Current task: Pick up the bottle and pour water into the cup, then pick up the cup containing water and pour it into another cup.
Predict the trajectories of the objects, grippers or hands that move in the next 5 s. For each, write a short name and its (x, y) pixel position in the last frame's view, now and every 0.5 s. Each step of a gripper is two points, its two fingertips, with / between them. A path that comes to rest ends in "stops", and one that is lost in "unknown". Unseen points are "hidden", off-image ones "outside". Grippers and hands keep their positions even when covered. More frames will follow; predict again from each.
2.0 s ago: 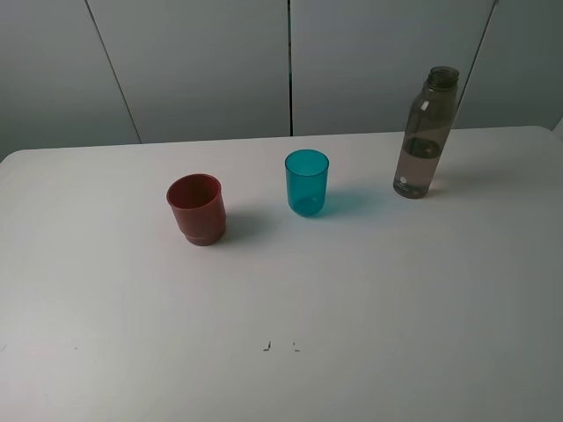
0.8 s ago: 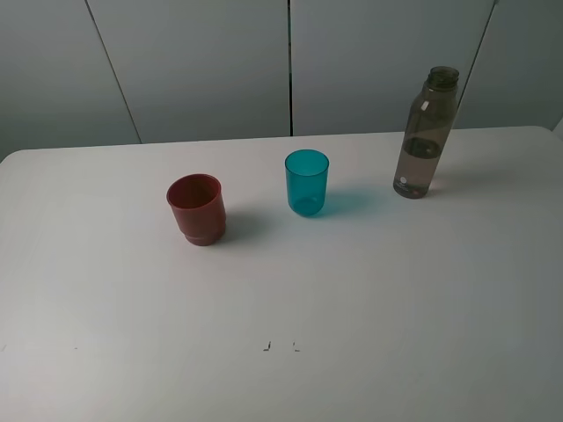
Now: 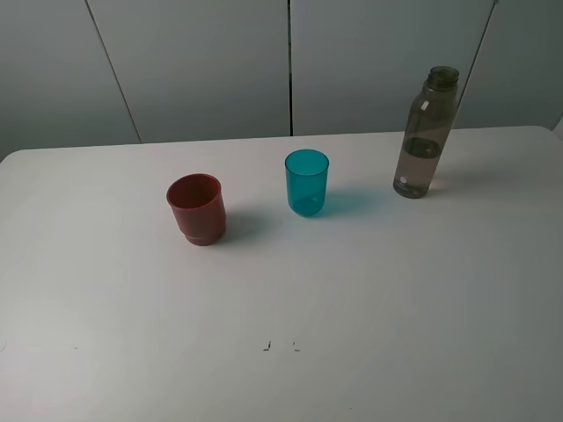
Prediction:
smoky transparent bottle: (426, 134) (426, 134) (426, 134) (426, 134) (426, 134) (426, 134) (426, 134) (426, 134) (426, 130) (427, 122) (428, 114)
black robot gripper: outside (486, 146)/(493, 134) (425, 185)/(439, 170) (402, 188)/(420, 175) (402, 176)/(424, 163) (390, 159)/(426, 148) (385, 153)/(423, 141) (385, 147)/(422, 136) (387, 145)/(419, 134) (389, 146)/(416, 130) (391, 146)/(413, 126)

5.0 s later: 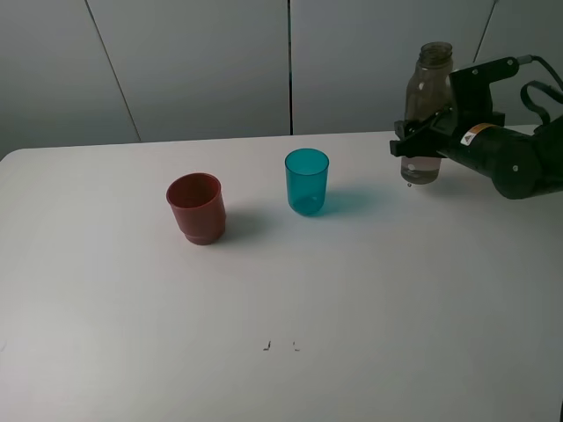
smoky transparent bottle: (428, 114) (406, 95) (386, 88) (368, 102) (362, 107) (358, 113) (355, 119) (355, 117) (356, 116) (358, 112) (360, 108)
black robot gripper: (391, 146)/(413, 126) (380, 140)/(393, 110) (369, 140)/(372, 107) (362, 152)/(358, 118) (361, 153)/(357, 113) (360, 153)/(358, 109) (359, 153)/(360, 105) (361, 151)/(358, 103) (363, 149)/(358, 101) (365, 146)/(359, 98) (367, 142)/(360, 94)

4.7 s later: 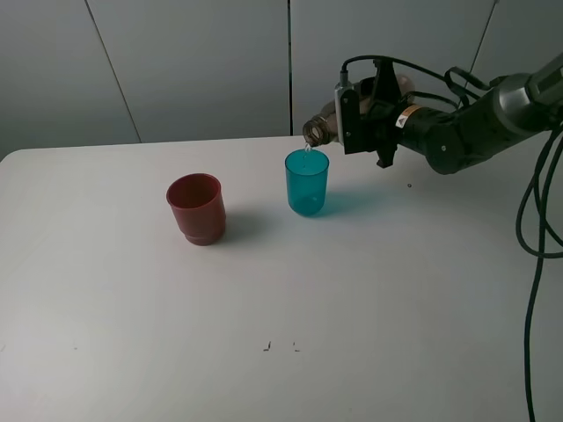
smoky transparent bottle: (359, 109) (360, 108) (361, 107) (362, 105) (362, 104) (362, 103) (362, 104) (356, 110) (354, 95) (383, 82) (426, 76)
black robot gripper: (366, 143)/(360, 95) (367, 142)/(360, 93) (370, 140)/(359, 92) (371, 138)/(358, 91) (372, 137)/(358, 90) (373, 136)/(357, 90) (372, 137)/(357, 90) (363, 144)/(358, 95) (353, 137)/(352, 96) (367, 118)/(379, 91) (392, 97)/(424, 84)

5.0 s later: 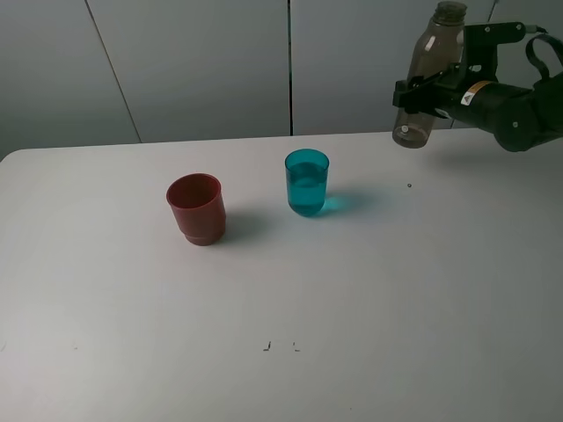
smoky transparent bottle: (429, 76) (427, 90) (424, 104) (423, 113) stops
black robot gripper: (394, 95)/(428, 84) (393, 107)/(425, 96) (393, 119)/(423, 109) (391, 126)/(424, 116) (387, 128)/(427, 117) (391, 134)/(433, 122) (405, 148)/(442, 134) (359, 194)/(404, 163) (331, 210)/(369, 176) (313, 216)/(345, 179) (300, 211)/(333, 174)

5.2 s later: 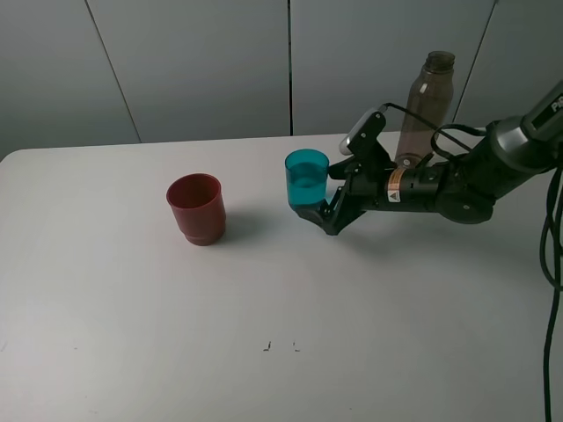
teal transparent cup: (307, 182) (307, 182) (307, 182) (307, 182) (307, 182) (307, 182) (307, 181) (308, 180) (308, 179) (304, 173) (284, 152)
black robot gripper: (293, 207)/(327, 171) (291, 202)/(323, 165) (289, 200)/(320, 162) (287, 195)/(318, 158) (287, 196)/(317, 158) (286, 192)/(315, 156) (285, 189)/(313, 156) (284, 186)/(310, 157) (284, 185)/(309, 157) (280, 179)/(306, 151) (260, 159)/(288, 130)

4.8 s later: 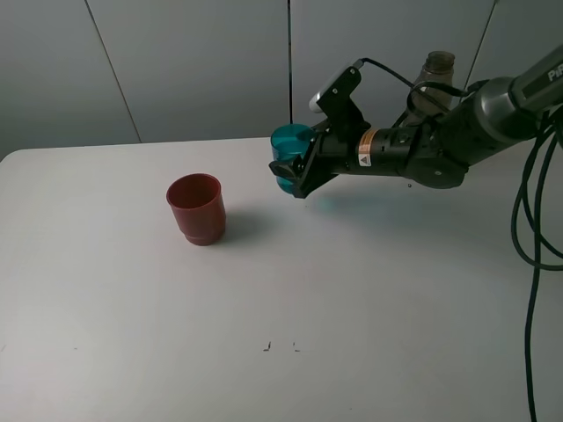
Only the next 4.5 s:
teal transparent cup: (293, 158) (264, 140) (242, 126) (233, 129) (227, 129) (225, 130) (222, 133) stops
black robot gripper: (269, 165)/(296, 135) (239, 147)/(269, 119) (218, 136)/(247, 108) (210, 143)/(237, 110) (206, 146)/(231, 110) (206, 147)/(229, 110) (203, 153)/(225, 114) (201, 157)/(220, 112) (206, 160)/(219, 111) (212, 162)/(218, 110)

